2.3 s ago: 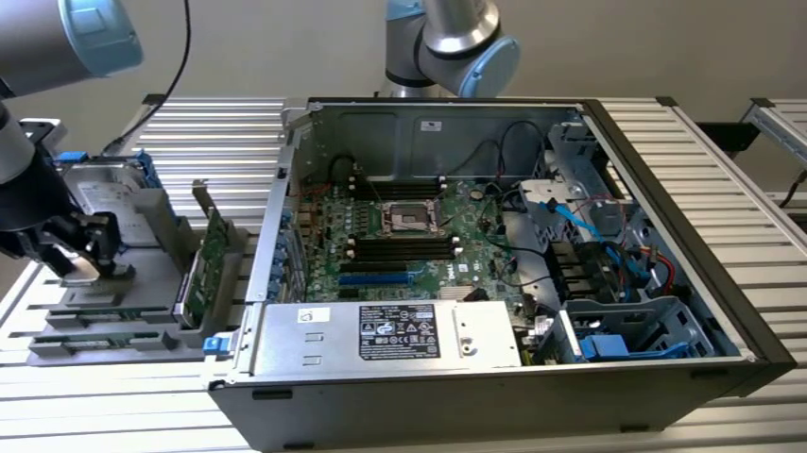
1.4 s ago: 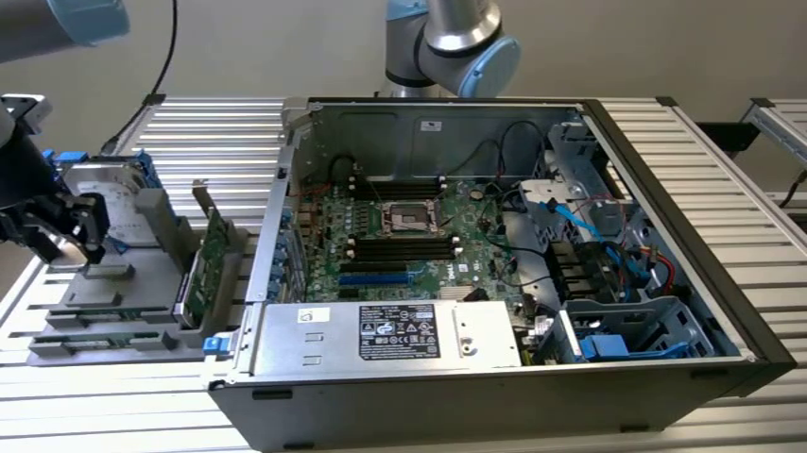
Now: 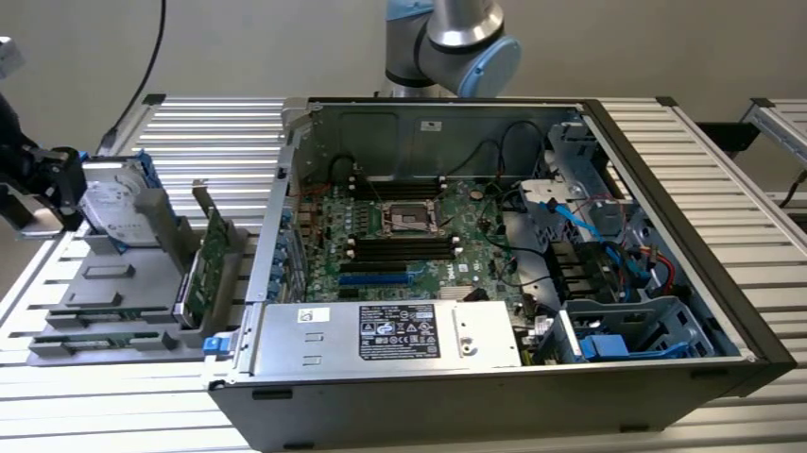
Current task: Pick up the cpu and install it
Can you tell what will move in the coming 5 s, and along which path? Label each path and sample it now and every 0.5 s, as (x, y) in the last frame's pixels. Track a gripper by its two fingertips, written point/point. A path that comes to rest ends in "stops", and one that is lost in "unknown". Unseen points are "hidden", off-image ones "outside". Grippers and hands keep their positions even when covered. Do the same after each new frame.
silver square CPU: (42, 225) (40, 213) (50, 201) (65, 191) (83, 183) (105, 180) (128, 176) (150, 173) (167, 168) (185, 163) (202, 158)
gripper: (70, 227)/(26, 227) (70, 214)/(24, 214) (78, 203)/(31, 202) (95, 193)/(48, 193) (112, 185)/(64, 184) (133, 180)/(85, 179) (156, 178)/(109, 177) (180, 176)/(133, 175) (197, 172)/(151, 171) (213, 167)/(167, 166) (227, 161)/(182, 160)

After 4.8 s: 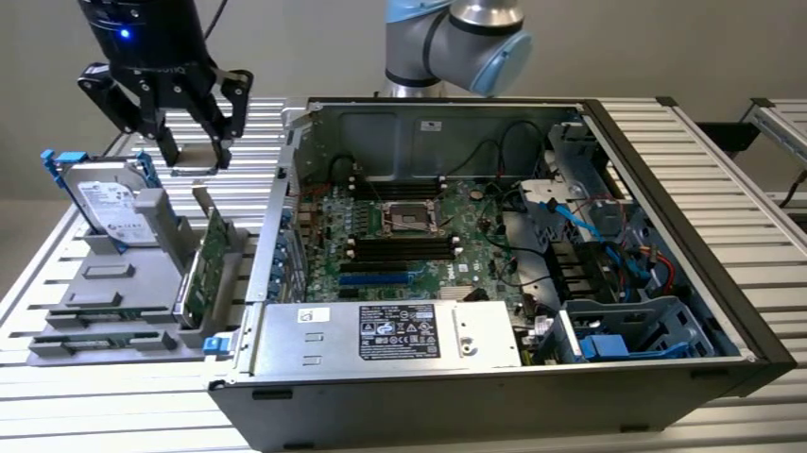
silver square CPU: (195, 160) (212, 155) (229, 151) (248, 147) (269, 144) (291, 141) (312, 139) (333, 136) (353, 132) (369, 126) (382, 121)
gripper: (222, 163)/(176, 162) (236, 158)/(192, 156) (252, 153)/(208, 152) (271, 150)/(228, 149) (292, 147)/(249, 146) (314, 145)/(271, 144) (335, 143)/(293, 142) (356, 141)/(315, 139) (375, 137)/(334, 136) (387, 130)/(347, 129) (399, 126)/(361, 124)

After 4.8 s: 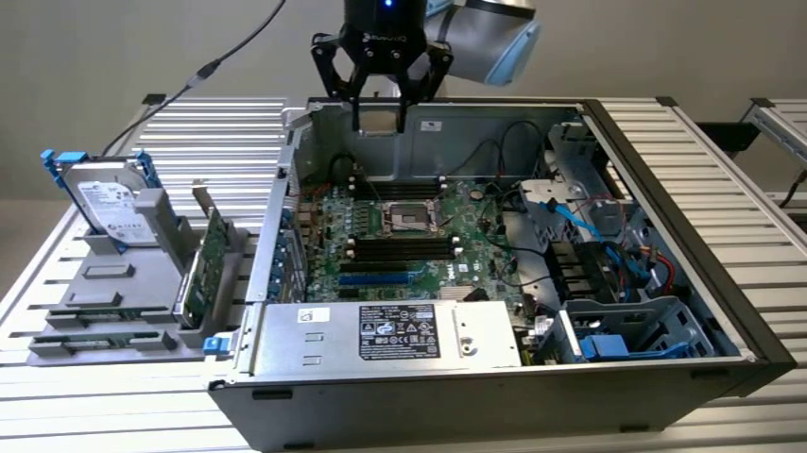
silver square CPU: (377, 122) (389, 120) (398, 118) (402, 117) (406, 117) (410, 116) stops
gripper: (394, 127)/(356, 126) (406, 124)/(369, 123) (416, 122)/(379, 120) (423, 120)/(387, 119) (427, 119)/(392, 117) (427, 119)/(392, 117) (428, 120)/(393, 117) stops

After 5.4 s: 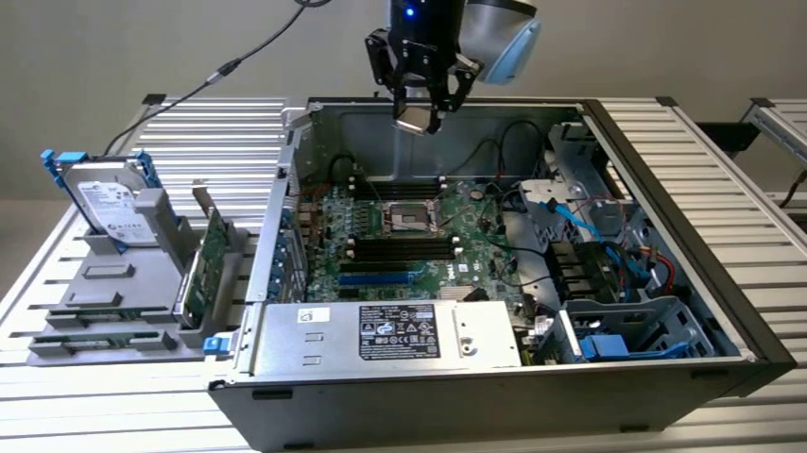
silver square CPU: (414, 121) (414, 123) (415, 124) (415, 126) (416, 128) (417, 131) (419, 135) (421, 139) (423, 143) stops
gripper: (431, 127)/(400, 115) (431, 129)/(402, 116) (431, 132)/(404, 118) (431, 135)/(406, 120) (431, 138)/(408, 122) (430, 142)/(410, 124) (430, 145)/(412, 127) (429, 150)/(414, 130) (427, 156)/(419, 135) stops

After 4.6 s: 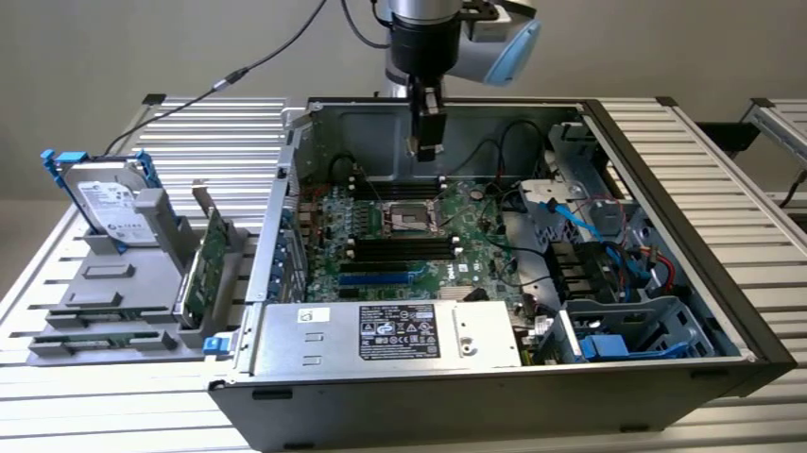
silver square CPU: (424, 146) (423, 149) (421, 152) (420, 158) (419, 163) (417, 169) (415, 174) (413, 180) (412, 185) (411, 190) (409, 195)
gripper: (425, 157)/(419, 136) (423, 158)/(418, 136) (421, 162)/(416, 141) (419, 168)/(415, 146) (417, 172)/(414, 150) (416, 177)/(414, 155) (415, 184)/(413, 161) (413, 189)/(412, 167) (412, 194)/(412, 172) (411, 199)/(411, 177) (409, 204)/(409, 182)

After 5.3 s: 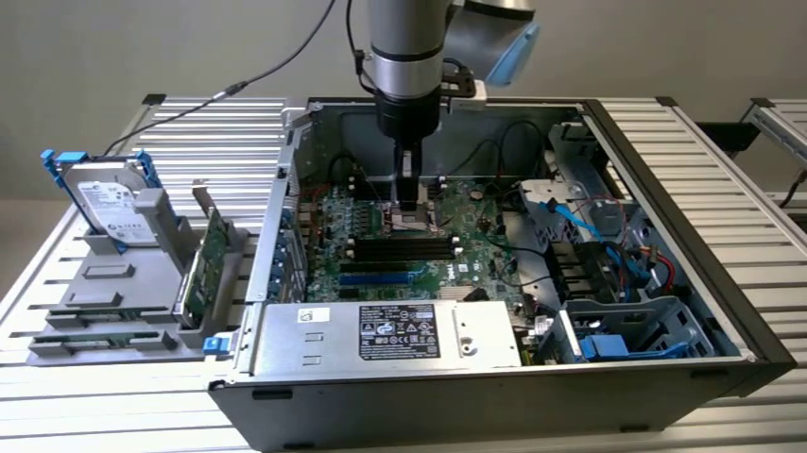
silver square CPU: (409, 198) (409, 202) (409, 205) (408, 208) stops
gripper: (409, 207)/(409, 185) (409, 211)/(409, 189) (409, 215)/(409, 193) (409, 218)/(409, 195) (408, 221)/(408, 198) stops

